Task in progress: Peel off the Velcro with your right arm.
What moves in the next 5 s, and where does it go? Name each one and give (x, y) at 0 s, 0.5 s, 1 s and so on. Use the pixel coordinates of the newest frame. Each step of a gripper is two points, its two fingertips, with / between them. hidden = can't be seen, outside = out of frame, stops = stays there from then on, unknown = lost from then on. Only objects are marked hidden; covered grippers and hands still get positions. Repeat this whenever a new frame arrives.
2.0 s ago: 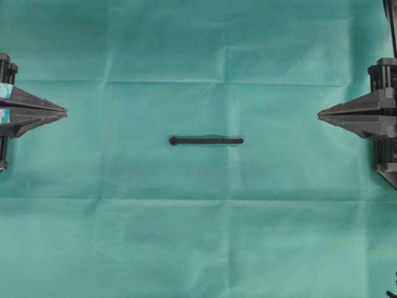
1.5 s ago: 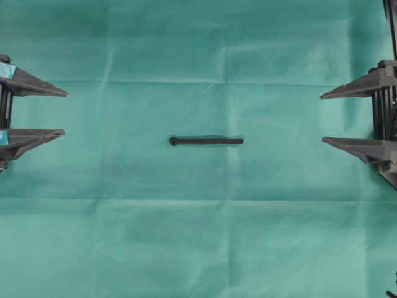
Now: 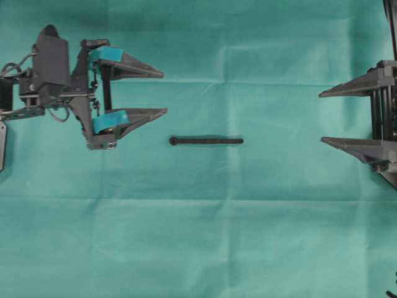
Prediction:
black Velcro strap: (205, 141) (205, 141) (205, 141) (205, 141) (205, 141) (205, 141) (205, 140) (204, 137) (204, 131) (206, 122) (208, 114)
robot's left gripper: (167, 72)/(170, 116) (179, 80)/(183, 121) (192, 105)/(194, 144) (197, 111)/(199, 149) (203, 120)/(205, 155) (210, 125)/(212, 158) (208, 125)/(211, 156) (205, 139)/(206, 143) (206, 137)/(206, 141) (207, 127)/(208, 131) (198, 118)/(198, 123)

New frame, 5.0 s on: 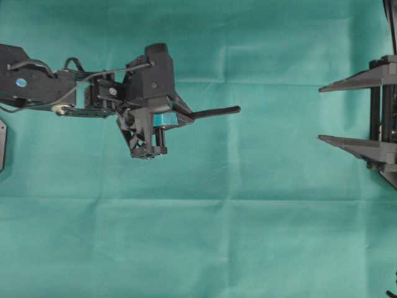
black Velcro strap: (208, 114) (205, 103) (197, 99) (195, 100) (194, 100) (193, 101) (193, 100) stops
robot's left gripper: (198, 118)/(198, 123) (192, 111)/(193, 115) (181, 109)/(182, 113) (180, 112)/(181, 116) stops
robot's right gripper: (327, 143)/(325, 88) (293, 142)/(295, 89) (262, 132)/(266, 82) (245, 124)/(249, 74) (234, 124)/(237, 75) (227, 127)/(229, 79) (223, 127)/(225, 80) (222, 127)/(224, 80) (217, 130)/(218, 83) (216, 130)/(216, 83) (216, 116)/(216, 97)

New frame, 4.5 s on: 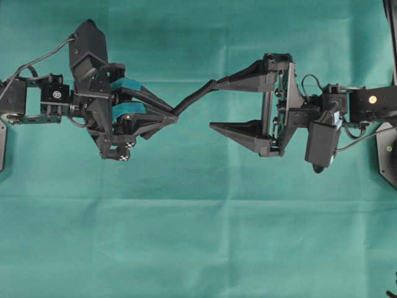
robot's left gripper: (179, 113)/(180, 117) (178, 112)/(179, 116) (177, 113)/(178, 117) (176, 114)/(177, 118) (176, 115)/(177, 118) (176, 114)/(177, 118) (177, 110)/(177, 114) (177, 103)/(178, 107) (177, 96)/(178, 100) (177, 92)/(178, 96) (177, 89)/(178, 93)
robot's right gripper: (216, 130)/(216, 83) (216, 116)/(216, 97) (214, 108)/(214, 101) (214, 105)/(214, 104) (214, 105)/(214, 104) (210, 108)/(210, 108) (201, 111)/(201, 110) (194, 115)/(194, 115) (190, 125)/(190, 124) (186, 130)/(186, 129) (185, 137)/(185, 137)

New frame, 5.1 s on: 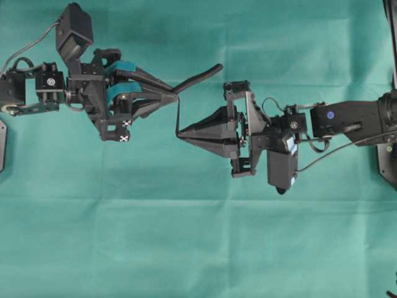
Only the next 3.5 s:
black Velcro strap: (189, 91) (185, 92) (183, 92) (181, 91) (176, 90) (172, 88) (167, 89) (159, 97)
robot's left gripper: (177, 89)/(178, 92) (174, 87)/(175, 91) (171, 83)/(172, 87) (170, 84)/(171, 88) (164, 85)/(165, 89) (157, 84)/(158, 88) (147, 93)/(147, 97) (138, 99)/(138, 103)
robot's right gripper: (185, 139)/(185, 138) (185, 144)/(185, 143) (186, 151)/(186, 150) (186, 151)/(186, 151) (186, 153)/(186, 149) (195, 161)/(192, 144) (212, 155)/(210, 138) (221, 151)/(219, 133)

